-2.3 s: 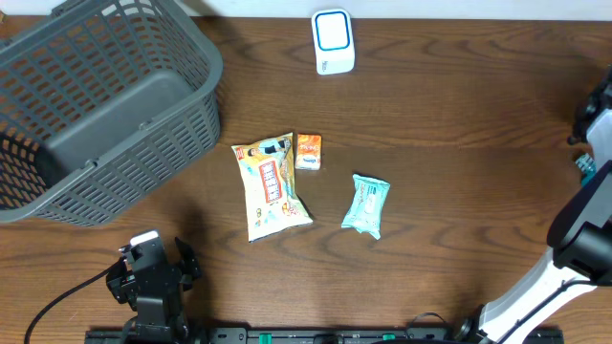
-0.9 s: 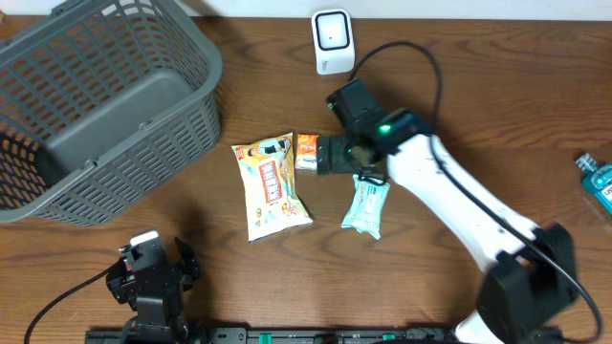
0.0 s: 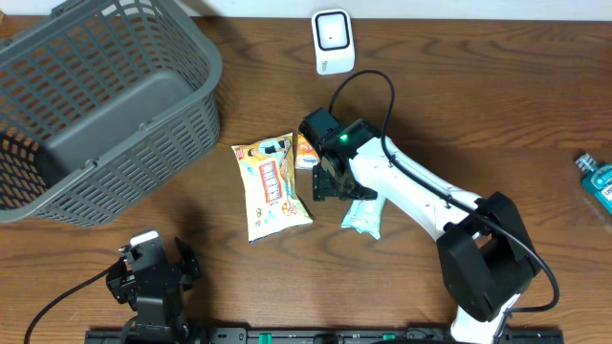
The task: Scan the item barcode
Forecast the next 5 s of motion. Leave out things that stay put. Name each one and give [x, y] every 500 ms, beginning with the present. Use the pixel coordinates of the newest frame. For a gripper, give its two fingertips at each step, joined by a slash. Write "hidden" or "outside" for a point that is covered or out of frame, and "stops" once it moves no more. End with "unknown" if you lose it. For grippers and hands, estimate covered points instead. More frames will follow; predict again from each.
light teal wipes packet: [366, 205] [366, 207] [359, 207] [326, 205] [307, 205] [310, 203] [317, 190] [336, 183] hidden hidden hidden
robot's right gripper: [326, 191]/[361, 192] [342, 200]/[367, 200] [366, 206]/[366, 206] [311, 201]/[311, 201] [302, 196]/[302, 196] [308, 197]/[308, 197] [314, 192]/[314, 192] [331, 165]/[331, 165] [332, 72]/[332, 72] [332, 24]/[332, 24] [345, 26]/[345, 26]

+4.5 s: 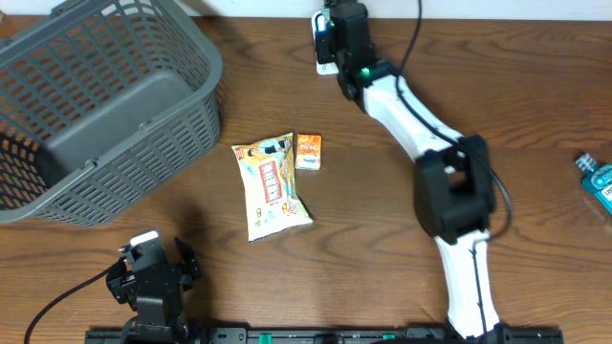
robot's right gripper: [332, 24]/[332, 24] [345, 26]/[345, 26] [458, 68]/[458, 68] [549, 136]/[549, 136] [530, 141]/[561, 163] [455, 86]/[491, 117] [308, 137]/[344, 137] [307, 154]/[325, 153] [340, 163]/[359, 164] [368, 123]/[424, 136] [301, 129]/[340, 129]

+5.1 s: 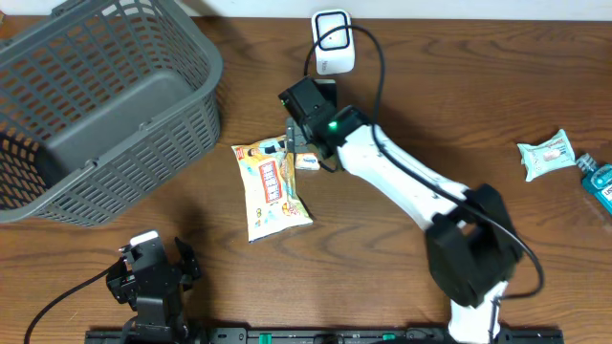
small orange pack: [308, 152] [308, 152] hidden [338, 169] [343, 170] [346, 171] [346, 171] [348, 173] [354, 183] [356, 219] [349, 226]
robot's right gripper: [297, 132]/[334, 130] [293, 133]/[322, 132] [300, 140]/[319, 138] [313, 145]/[333, 146] [337, 151]/[365, 159] [329, 146]/[351, 153] [329, 151]/[348, 157] [335, 157]/[351, 162] [351, 169]/[351, 169] [365, 220]/[365, 220] [337, 216]/[337, 216]

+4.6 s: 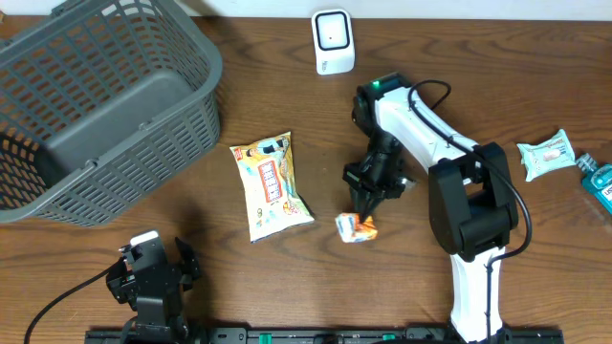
small orange pack: [356, 227] [347, 226] [338, 224] [360, 220] [394, 191] hidden hidden [343, 20] [333, 30] [363, 35] hidden
robot's right gripper: [357, 220]/[357, 220] [336, 216]/[336, 216] [334, 215]/[334, 215] [353, 210]/[353, 210] [424, 182]/[424, 182] [363, 99]/[363, 99] [335, 25]/[335, 25] [342, 21]/[342, 21] [318, 21]/[318, 21] [368, 39]/[368, 39] [499, 107]/[499, 107]

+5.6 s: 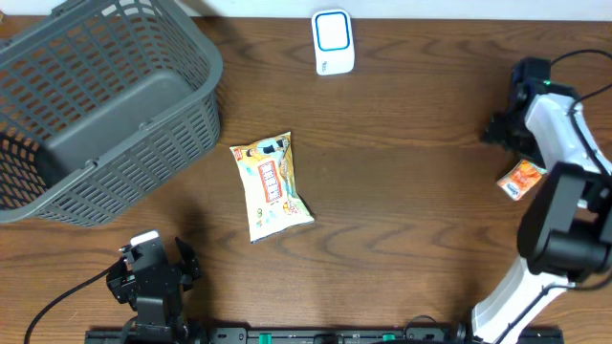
yellow and white snack bag: [272, 187] [272, 187] [272, 187] [272, 187] [272, 192] [273, 201] [274, 208] [278, 208] [280, 208] [282, 206] [290, 208]
robot's right gripper: [493, 137]/[535, 158] [374, 124]/[403, 142] [275, 179]/[312, 158] [268, 198]/[303, 177] [262, 190]/[296, 171] [275, 179]/[275, 179] [286, 205]/[286, 205] [331, 204]/[331, 204] [260, 205]/[301, 191] [275, 219]/[294, 214] [292, 222]/[294, 222]

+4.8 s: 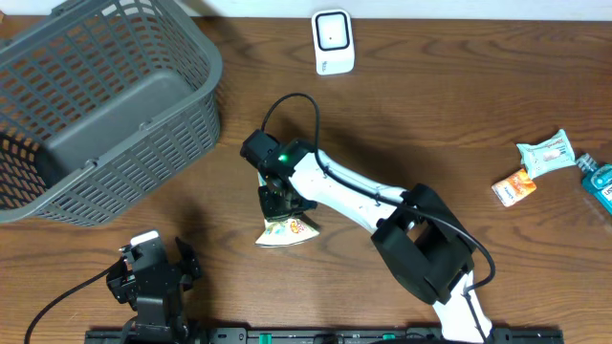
yellow and white snack bag: [284, 203] [298, 217] [303, 222] [300, 218] [309, 212] [331, 209] [355, 207] [383, 189] [391, 134] [389, 131] [384, 139]
robot's right gripper: [284, 215]/[284, 215] [301, 237]/[303, 238] [295, 227]/[296, 227] [291, 223]/[292, 224] [302, 217]/[303, 218] [319, 204]/[357, 211] [360, 196]/[360, 196] [387, 164]/[387, 164] [391, 138]/[391, 138] [386, 138]/[386, 138] [343, 164]/[362, 165]

